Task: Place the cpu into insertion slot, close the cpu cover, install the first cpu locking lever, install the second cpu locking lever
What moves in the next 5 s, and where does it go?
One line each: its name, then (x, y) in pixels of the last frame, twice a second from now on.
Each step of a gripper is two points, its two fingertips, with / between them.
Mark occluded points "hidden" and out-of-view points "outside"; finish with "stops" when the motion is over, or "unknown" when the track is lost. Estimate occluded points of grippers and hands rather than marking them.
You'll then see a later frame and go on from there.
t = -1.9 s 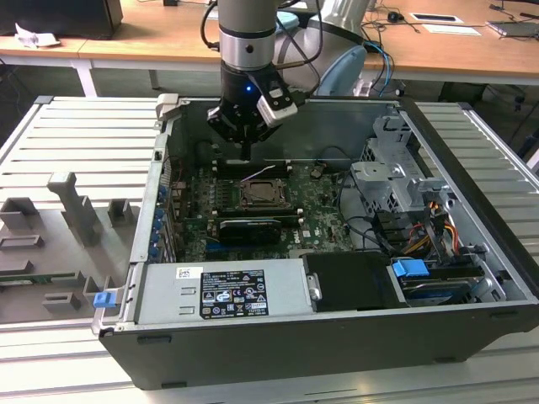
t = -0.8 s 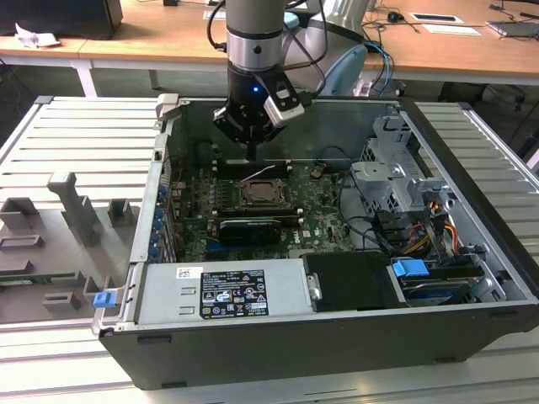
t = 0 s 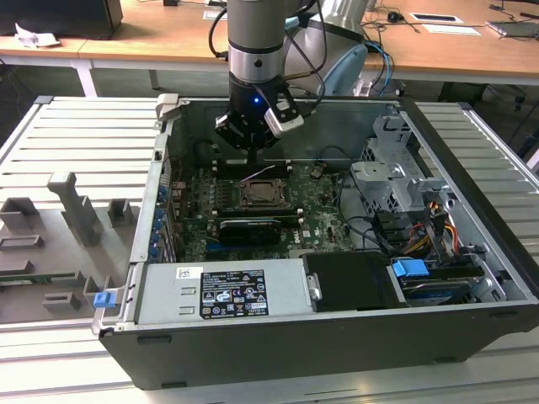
gripper: (251, 166)/(251, 166) (251, 167)/(251, 167) (252, 167)/(251, 167) (254, 169)/(254, 169) (255, 170)/(255, 170) (255, 172)/(255, 172) (256, 172)/(256, 172) stops

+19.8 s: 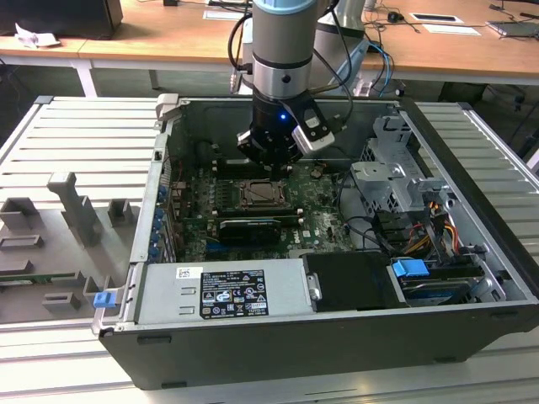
gripper: (275, 182)/(274, 182) (275, 182)/(274, 182) (276, 185)/(275, 185) (275, 189)/(275, 189) (275, 192)/(275, 192) (276, 194)/(275, 194) (276, 195)/(275, 195) (276, 196)/(276, 196) (270, 199)/(269, 199) (262, 201)/(261, 201) (260, 205)/(260, 205)

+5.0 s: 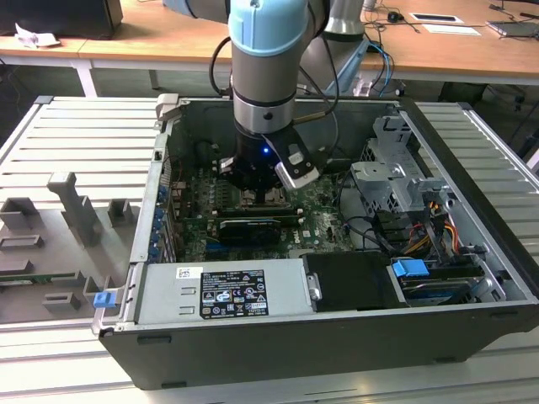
gripper: (260, 205)/(260, 205) (260, 205)/(259, 205) (258, 206)/(258, 206) (251, 205)/(250, 205) (248, 206)/(248, 207) (246, 208)/(246, 208) (244, 209)/(244, 209) (243, 212)/(243, 212) (239, 210)/(239, 210) stops

